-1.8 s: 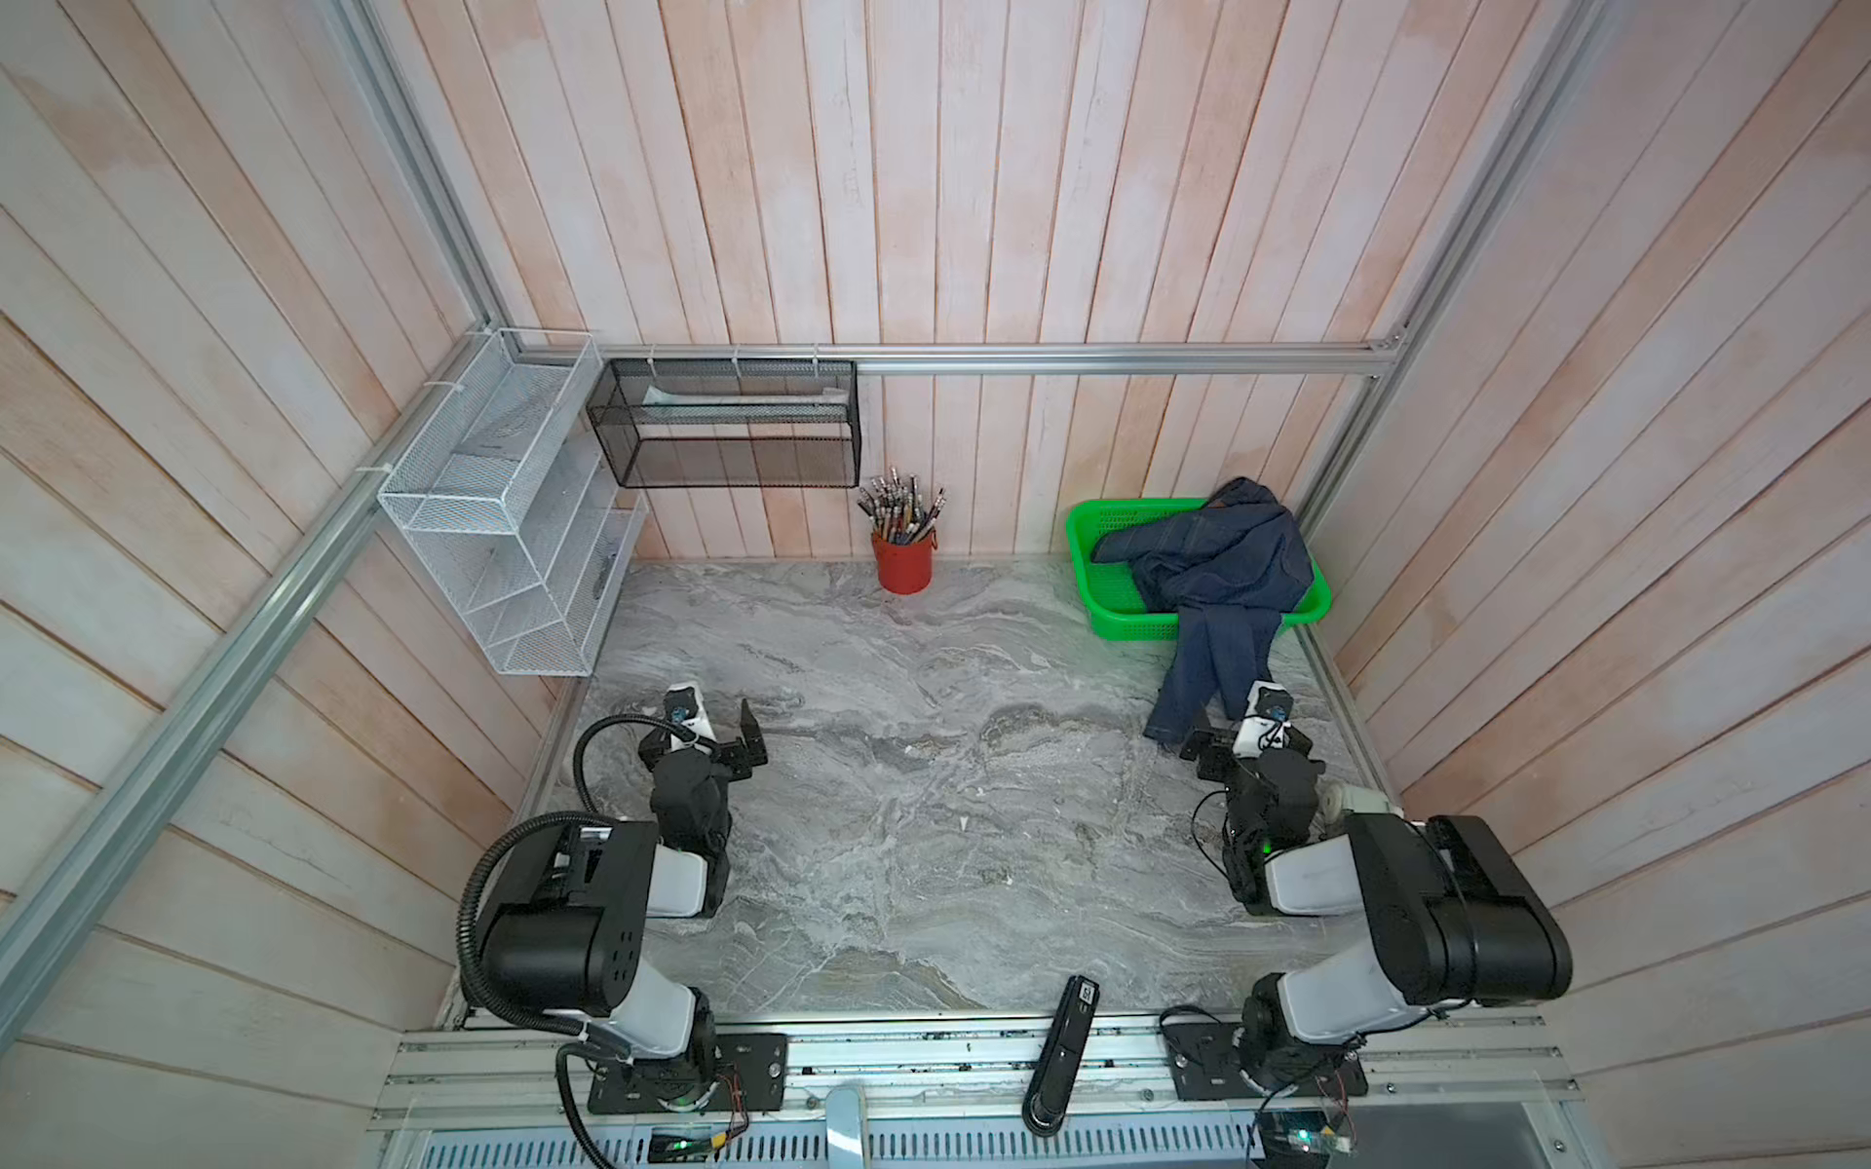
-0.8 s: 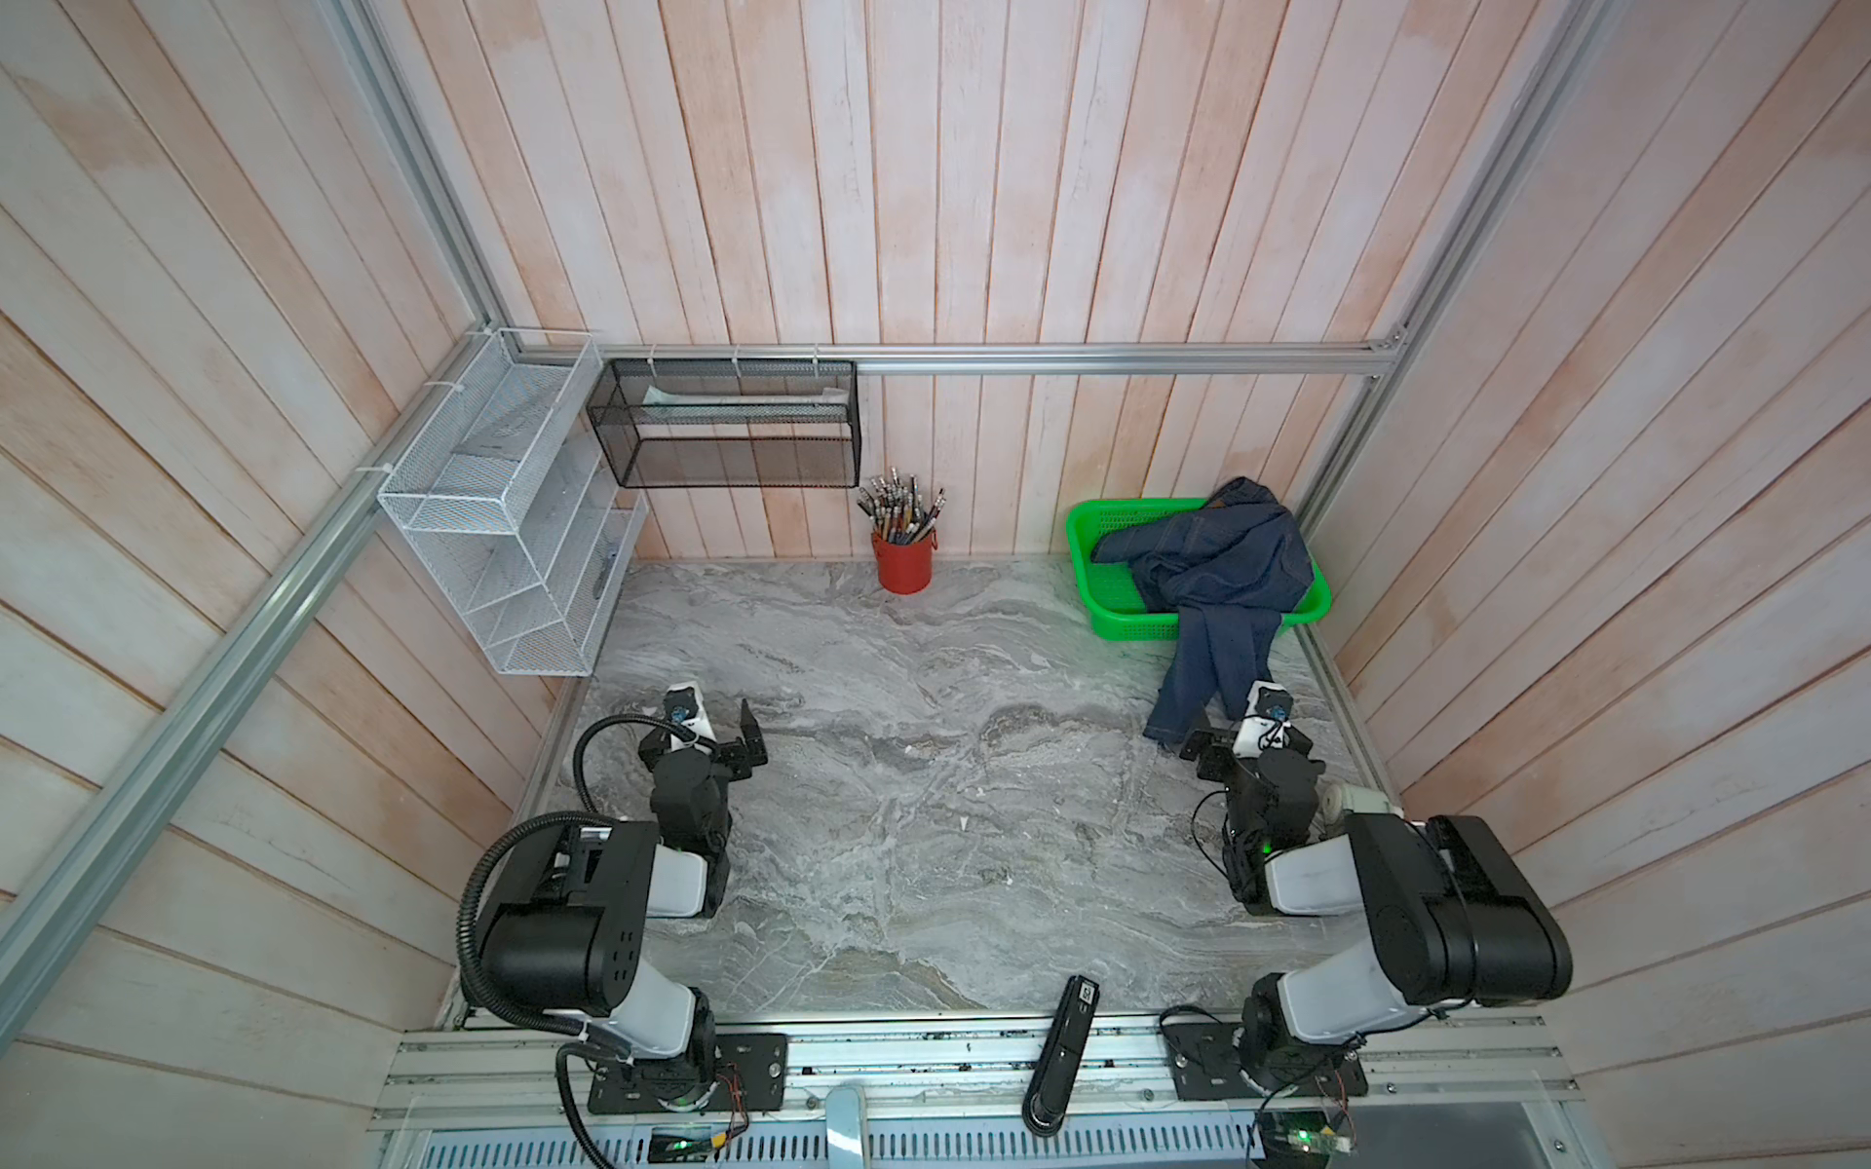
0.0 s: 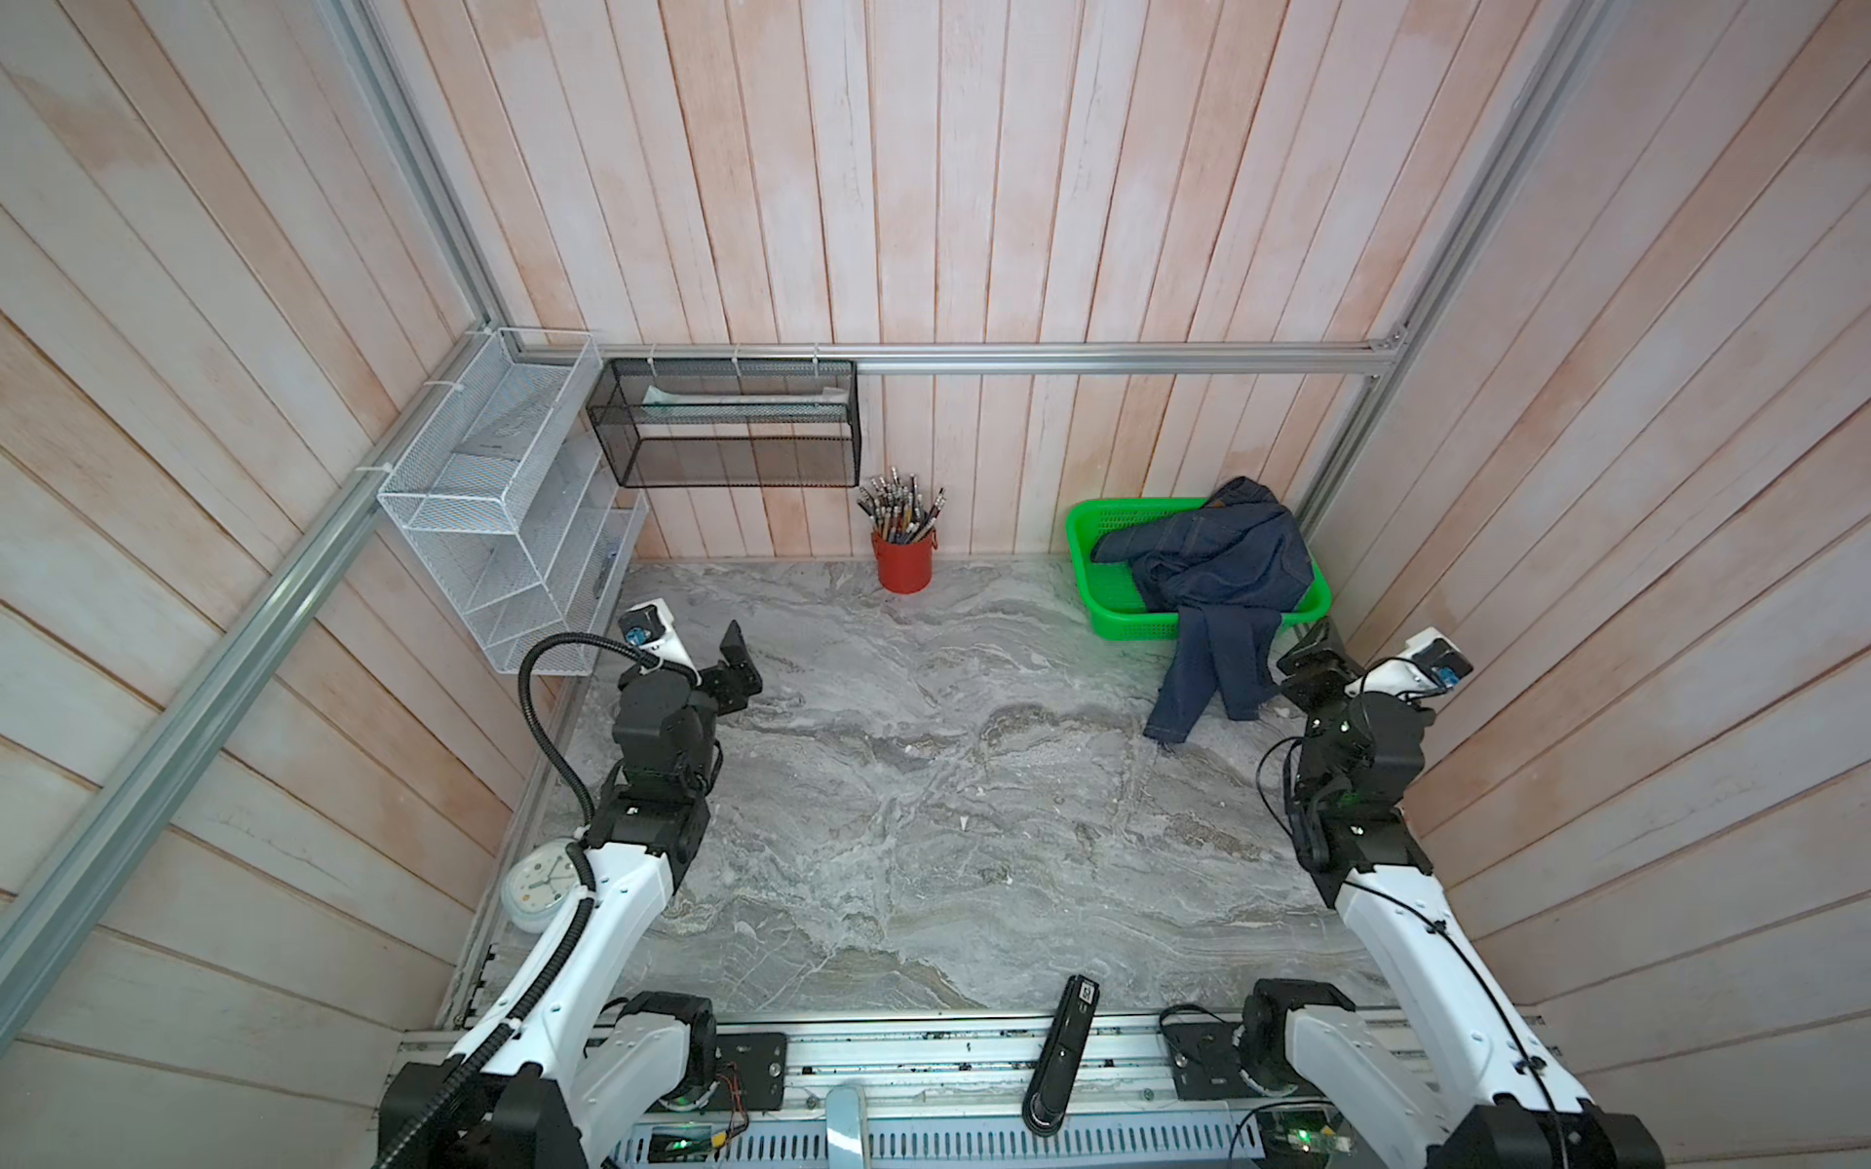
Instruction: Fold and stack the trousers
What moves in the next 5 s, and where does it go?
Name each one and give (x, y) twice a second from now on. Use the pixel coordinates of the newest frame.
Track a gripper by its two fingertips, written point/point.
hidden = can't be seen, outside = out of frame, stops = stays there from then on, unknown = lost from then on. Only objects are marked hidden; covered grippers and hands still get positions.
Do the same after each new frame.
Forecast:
dark blue jeans: (1216, 587) (1216, 587) (1216, 588) (1215, 592) (1213, 596) (1211, 586) (1219, 489) (1172, 509) (1076, 509) (1068, 521) (1054, 571)
robot's left gripper: (668, 647)/(735, 627) (837, 663)/(894, 661) (875, 687)/(932, 688) (881, 688)/(937, 689) (875, 691)/(933, 692) (871, 687)/(930, 689) (852, 682)/(914, 680) (845, 680)/(910, 688) (912, 673)/(976, 702) (1048, 638)/(1073, 664) (1000, 657)/(1001, 657)
robot's right gripper: (1325, 619)/(1374, 658) (1253, 511)/(1301, 551) (1213, 509)/(1260, 544) (1180, 520)/(1212, 559) (1184, 522)/(1197, 555) (1182, 511)/(1182, 511) (1278, 296)/(1278, 296) (1141, 329)/(1141, 329) (1063, 307)/(1063, 307) (1094, 334)/(1094, 334) (1137, 375)/(1137, 375)

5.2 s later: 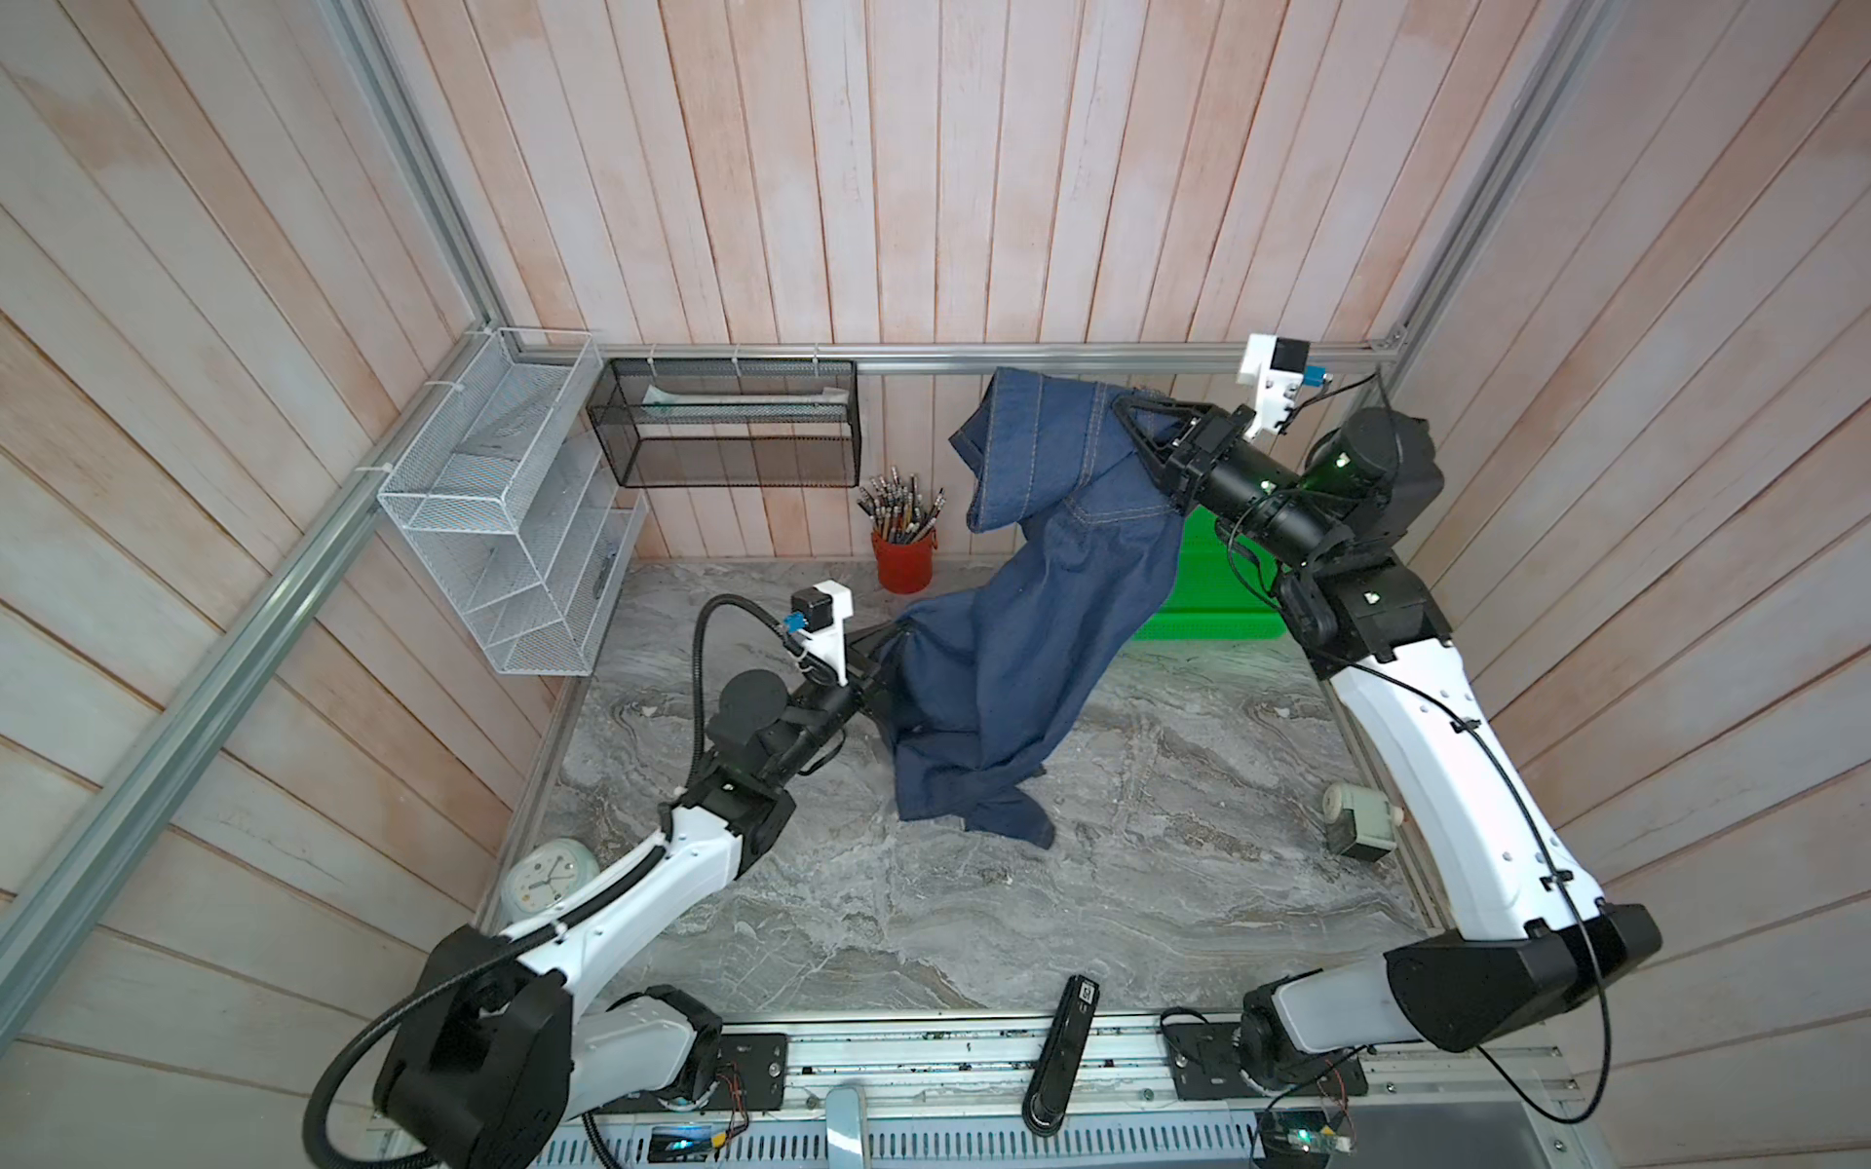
dark blue jeans: (1032, 599) (913, 689) (901, 748) (901, 748) (901, 748) (901, 748) (901, 748) (901, 751) (916, 771) stops
robot's left gripper: (906, 621)/(906, 621) (775, 579)/(775, 580) (806, 635)/(827, 640) (738, 646)/(793, 648) (735, 677)/(788, 674) (735, 680)/(788, 677) (733, 677)/(787, 674) (835, 722)/(881, 727) (867, 753)/(912, 759) (843, 739)/(890, 741) (818, 734)/(867, 735)
robot's right gripper: (1115, 404)/(1115, 404) (1078, 609)/(1077, 615) (1116, 645)/(1139, 683) (1043, 672)/(1088, 695) (1052, 672)/(1099, 685) (1059, 680)/(1077, 683) (1082, 677)/(1082, 677) (1120, 712)/(1120, 712) (1163, 778)/(1199, 799) (1113, 735)/(1146, 779) (1114, 746)/(1145, 788)

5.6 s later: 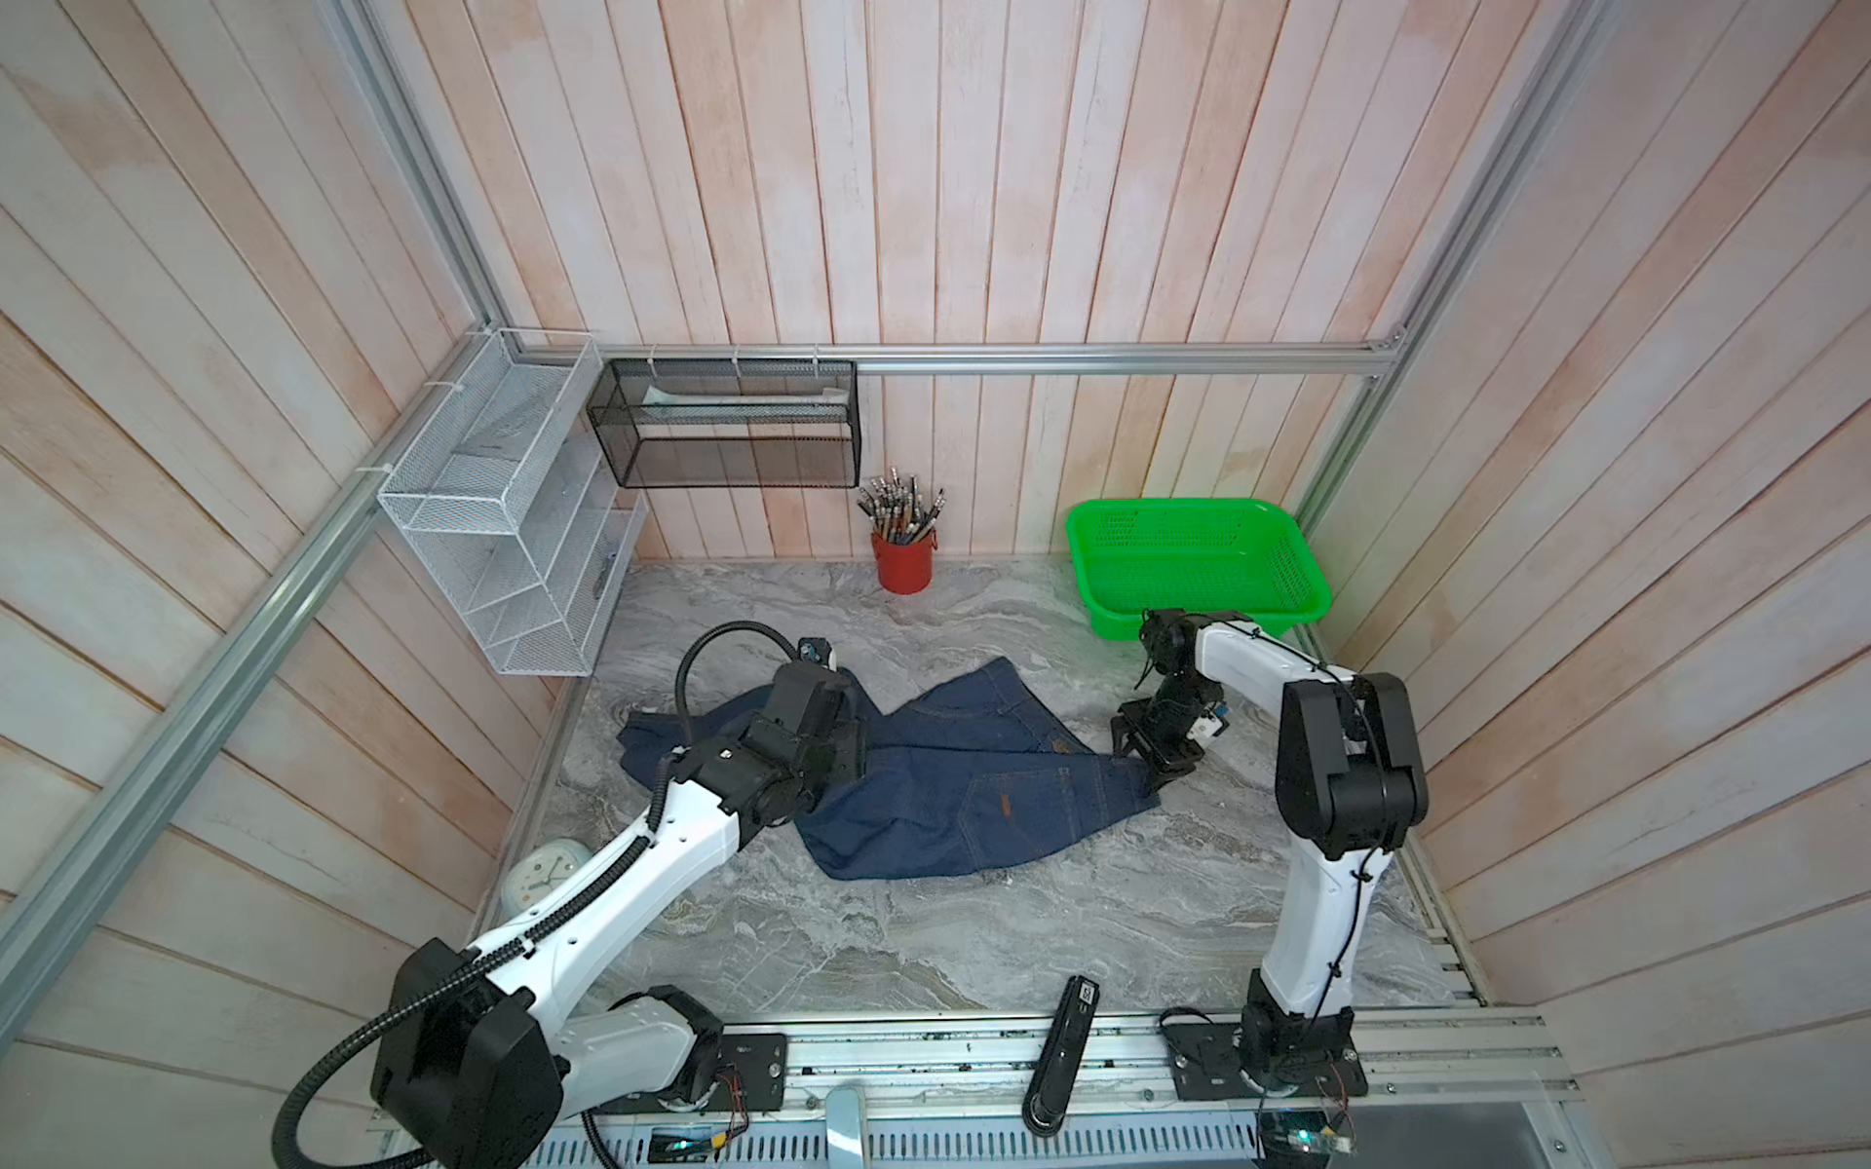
dark blue jeans: (918, 774) (918, 772) (979, 783) (979, 782) (979, 780) (942, 698) (983, 733) stops
robot's left gripper: (810, 730)/(860, 733) (800, 733)/(852, 734) (763, 807)/(811, 782) (759, 829)/(796, 790) (747, 777)/(748, 777) (645, 570)/(646, 569) (701, 702)/(702, 702) (697, 793)/(734, 763) (702, 762)/(738, 728) (685, 680)/(723, 647) (670, 728)/(704, 689)
robot's right gripper: (1120, 763)/(1143, 794) (1149, 762)/(1149, 763) (1230, 778)/(1230, 778) (1234, 764)/(1235, 764) (1232, 754)/(1232, 754) (1284, 655)/(1285, 655) (1255, 731)/(1255, 731) (1248, 768)/(1248, 769) stops

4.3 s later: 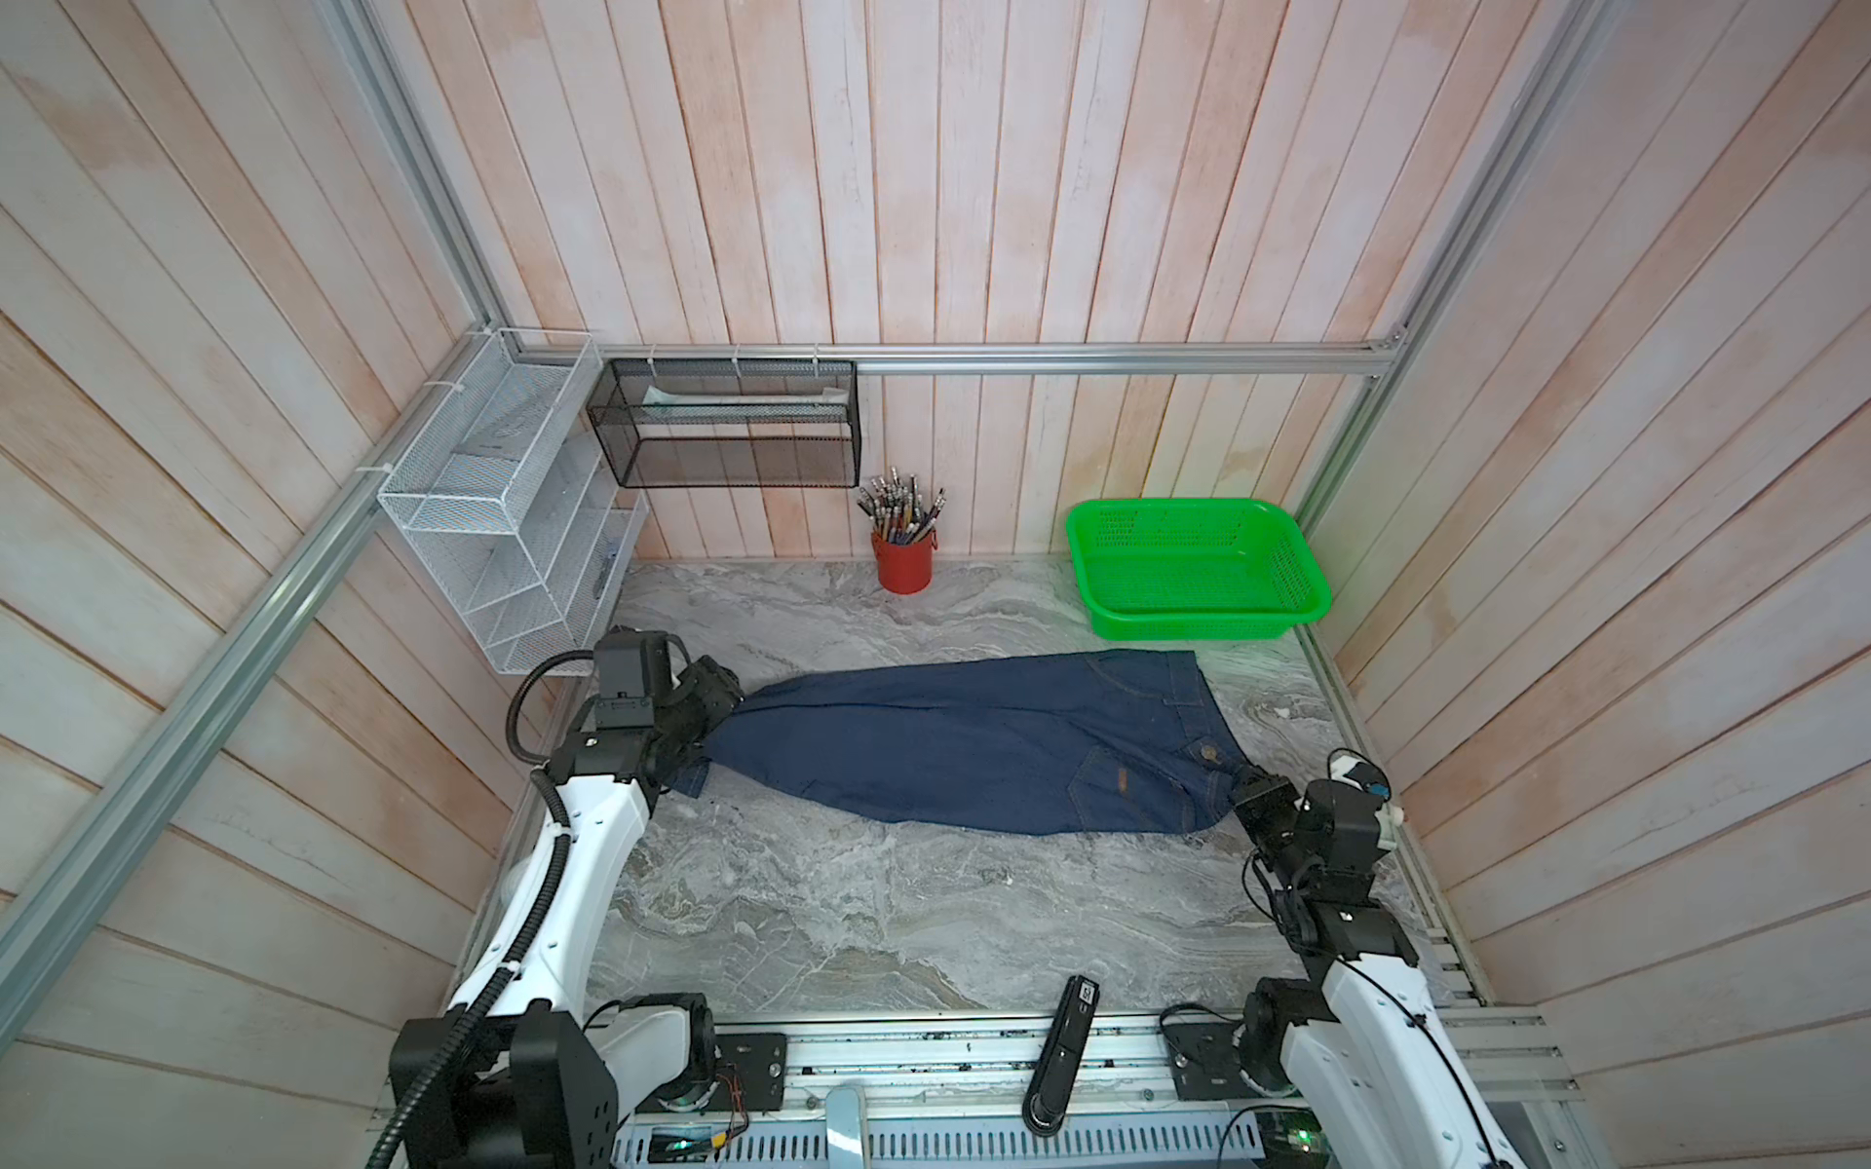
dark blue jeans: (988, 742) (988, 742) (985, 741) (983, 740) (982, 739) (982, 739) (982, 739) (982, 739) (977, 731) (959, 707) (942, 683)
robot's left gripper: (698, 710)/(734, 677) (686, 707)/(724, 673) (659, 729)/(689, 692) (664, 716)/(664, 716) (676, 594)/(688, 586) (735, 714)/(772, 695) (662, 781)/(707, 740) (682, 814)/(699, 779) (673, 757)/(673, 757) (625, 547)/(625, 547) (659, 578)/(659, 578)
robot's right gripper: (1250, 777)/(1250, 777) (1248, 780)/(1248, 781) (1247, 781)/(1247, 781) (1248, 781)/(1248, 781) (1246, 773)/(1246, 774) (1245, 769)/(1245, 770) (1244, 767)/(1244, 767) (1241, 766)/(1241, 766) (1240, 766)/(1240, 766) (1268, 638)/(1268, 639) (1294, 587)/(1294, 587)

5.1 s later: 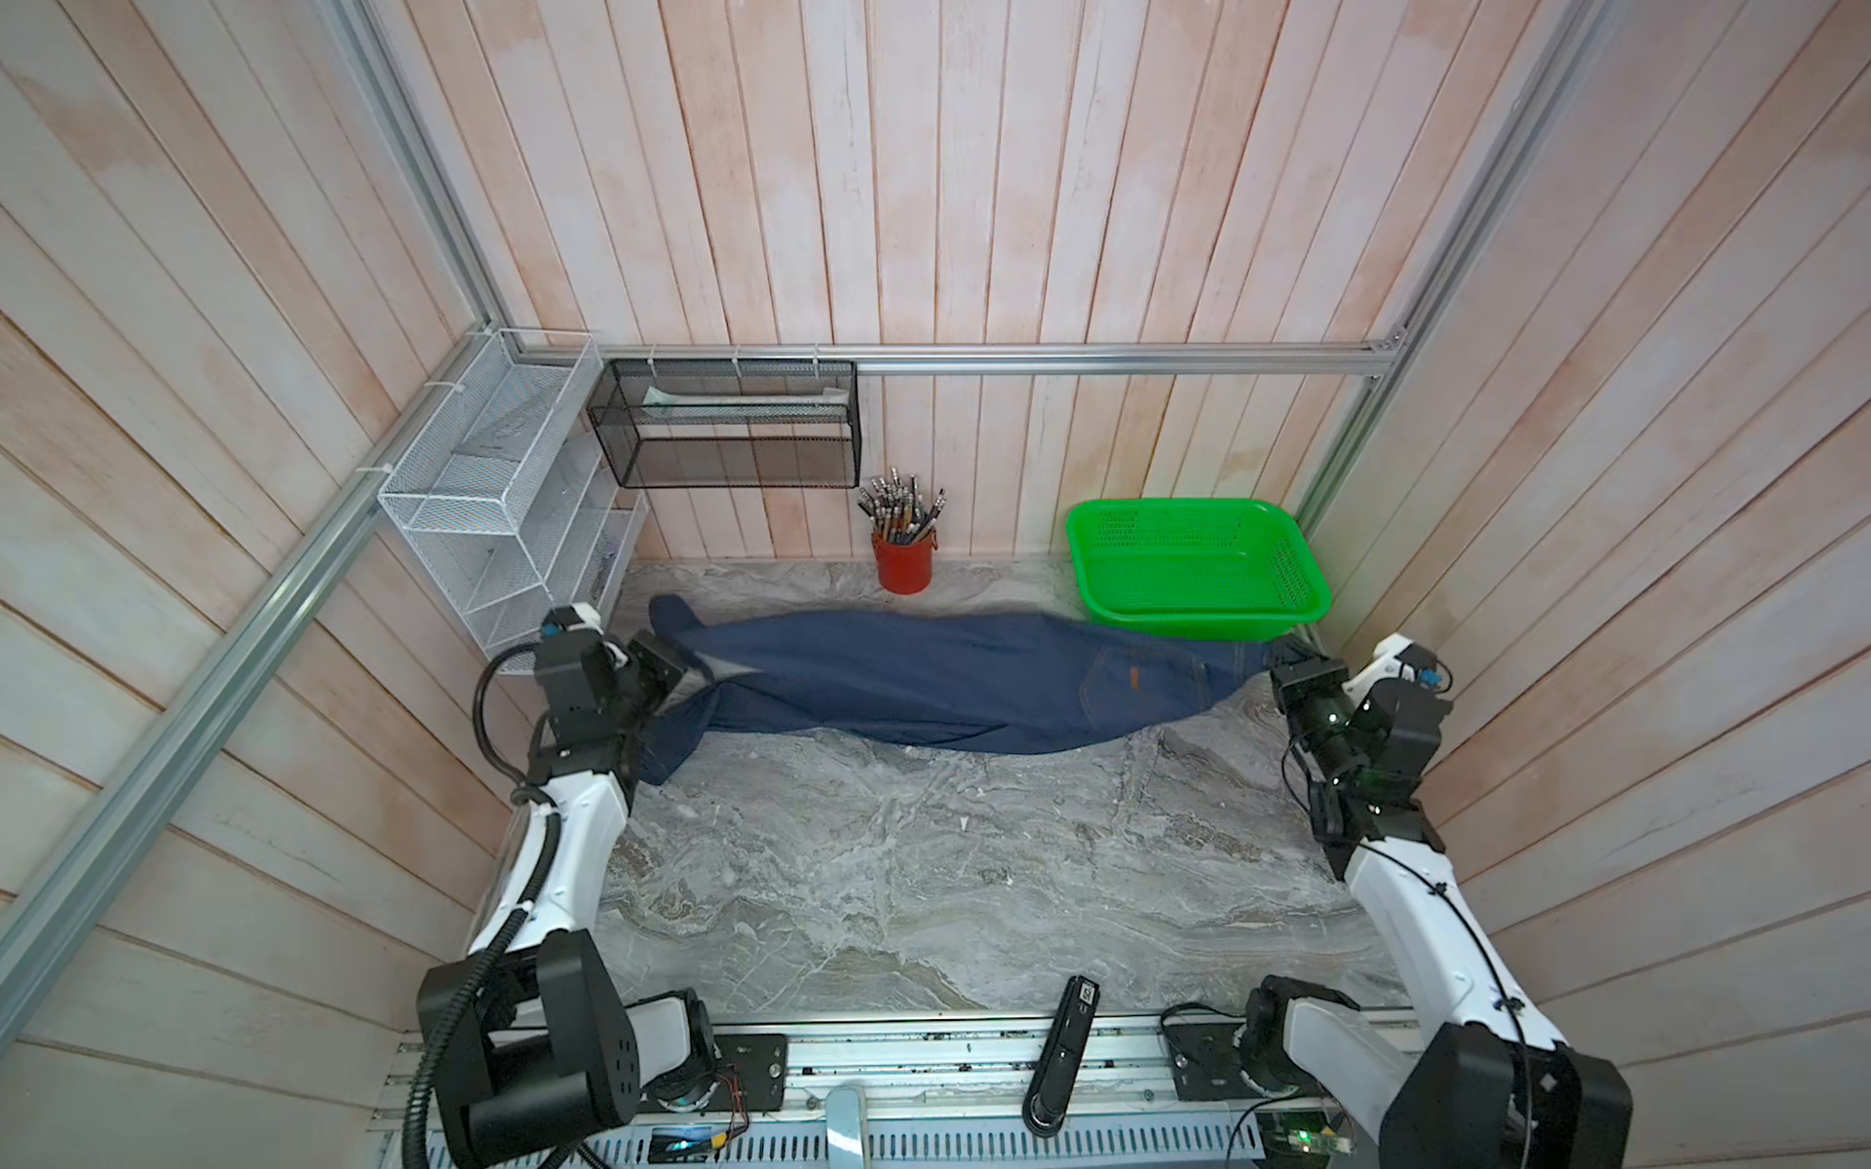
dark blue jeans: (938, 678) (988, 728) (988, 728) (988, 728) (988, 728) (987, 728) (986, 730) (985, 731) (985, 731) (979, 731) (953, 725)
robot's left gripper: (675, 643)/(675, 643) (668, 787)/(698, 741) (642, 710)/(681, 669) (652, 710)/(694, 682) (663, 709)/(697, 690) (647, 734)/(695, 710) (629, 730)/(667, 706) (635, 733)/(669, 710) (652, 728)/(655, 725) (648, 710)/(650, 709) (627, 666)/(630, 664)
robot's right gripper: (1280, 641)/(1280, 641) (1251, 734)/(1252, 734) (1241, 736)/(1241, 737) (1219, 742)/(1220, 743) (1215, 741)/(1215, 741) (1215, 741)/(1215, 741) (1214, 743)/(1214, 743) (1211, 749)/(1211, 749) (1210, 750)/(1210, 751) (1219, 720)/(1220, 721) (1237, 700)/(1237, 700)

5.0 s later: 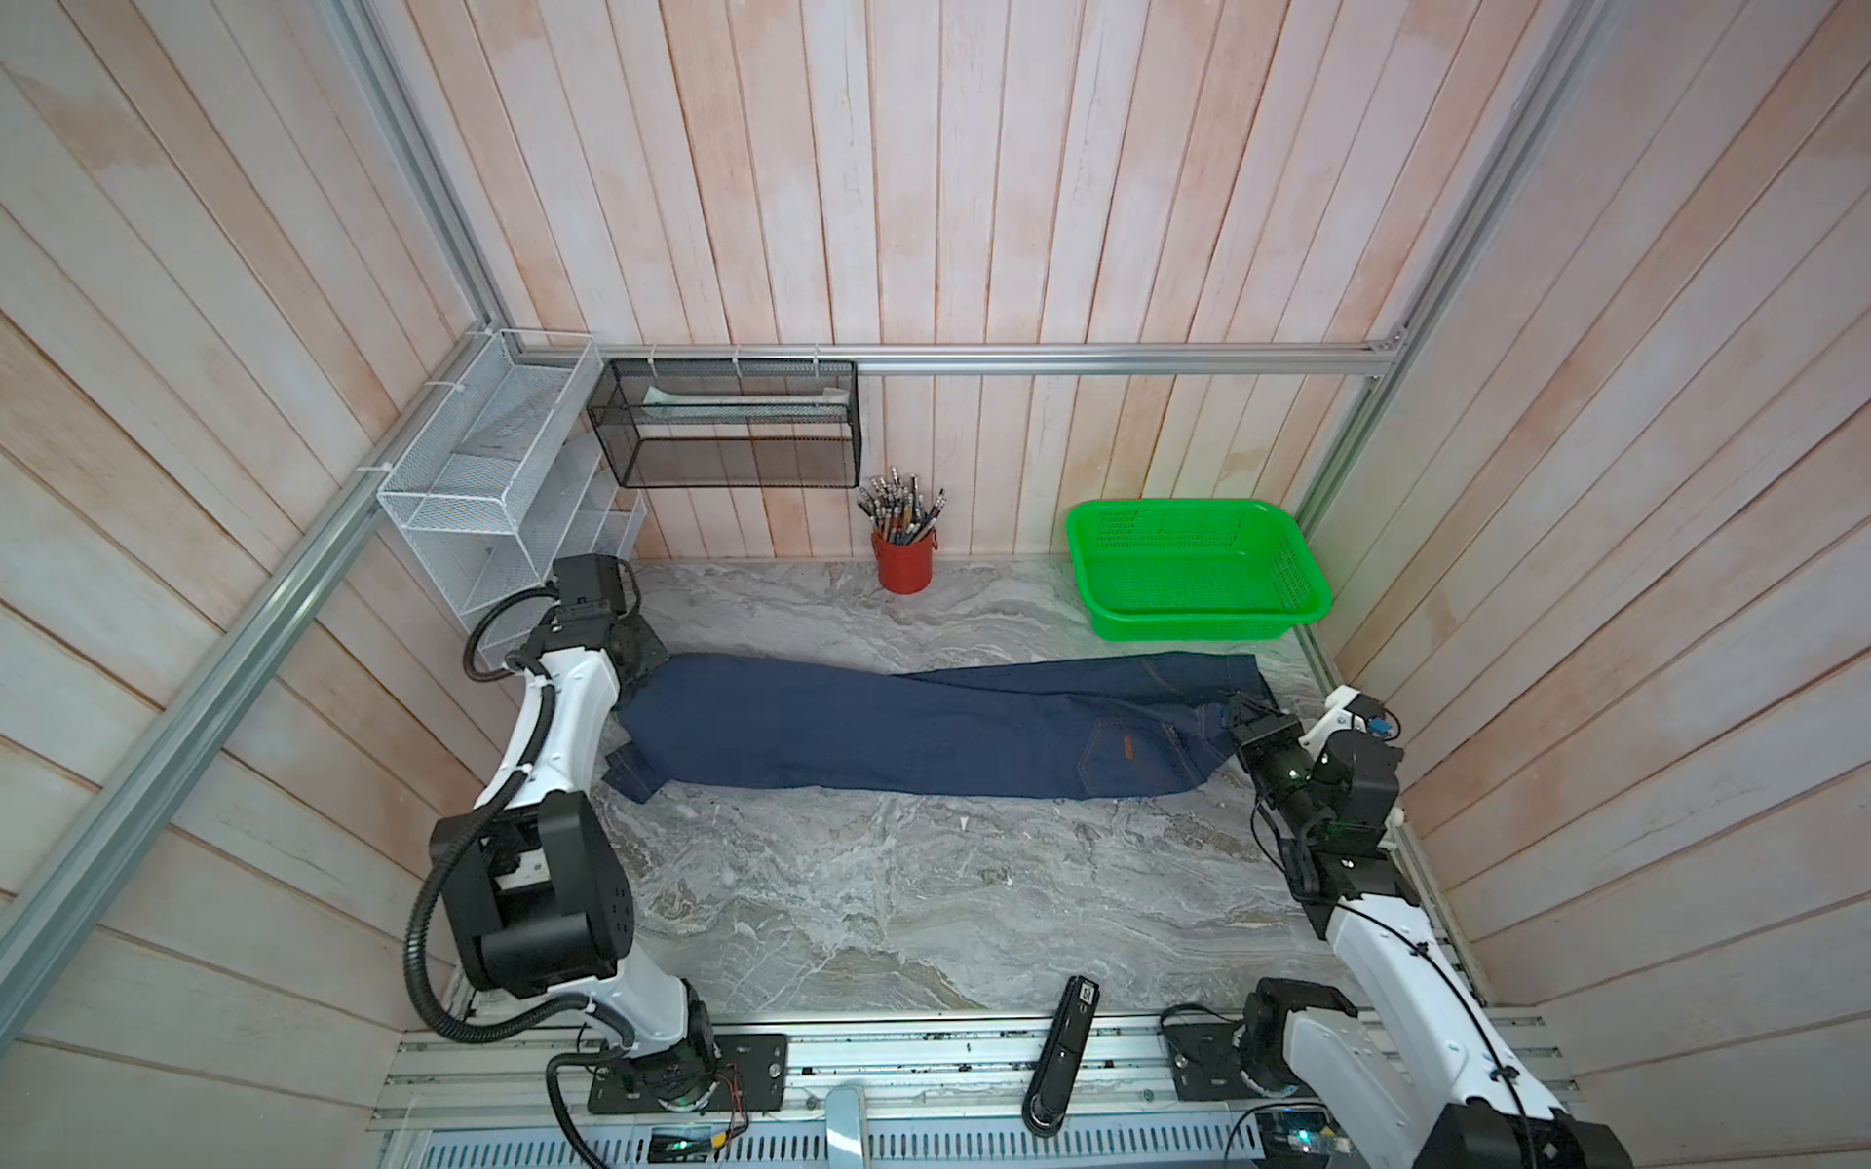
dark blue jeans: (953, 725) (979, 734) (977, 753) (976, 775) (960, 764) (945, 749) (1002, 781) (1014, 798) (1028, 811) stops
robot's left gripper: (627, 666)/(630, 664) (663, 694)/(666, 692) (623, 790)/(624, 787) (567, 840)/(569, 837) (571, 730)/(572, 727) (543, 737)/(544, 735) (557, 835)/(558, 832) (539, 873)/(555, 833) (511, 840)/(535, 780) (592, 777)/(625, 732) (646, 752)/(682, 715)
robot's right gripper: (1237, 700)/(1237, 700) (1235, 723)/(1235, 723) (1264, 792)/(1264, 793) (1302, 864)/(1303, 865) (1295, 762)/(1295, 762) (1331, 745)/(1331, 745) (1322, 852)/(1323, 852) (1321, 857)/(1332, 888) (1353, 777)/(1374, 832) (1275, 695)/(1299, 726) (1288, 696)/(1306, 718)

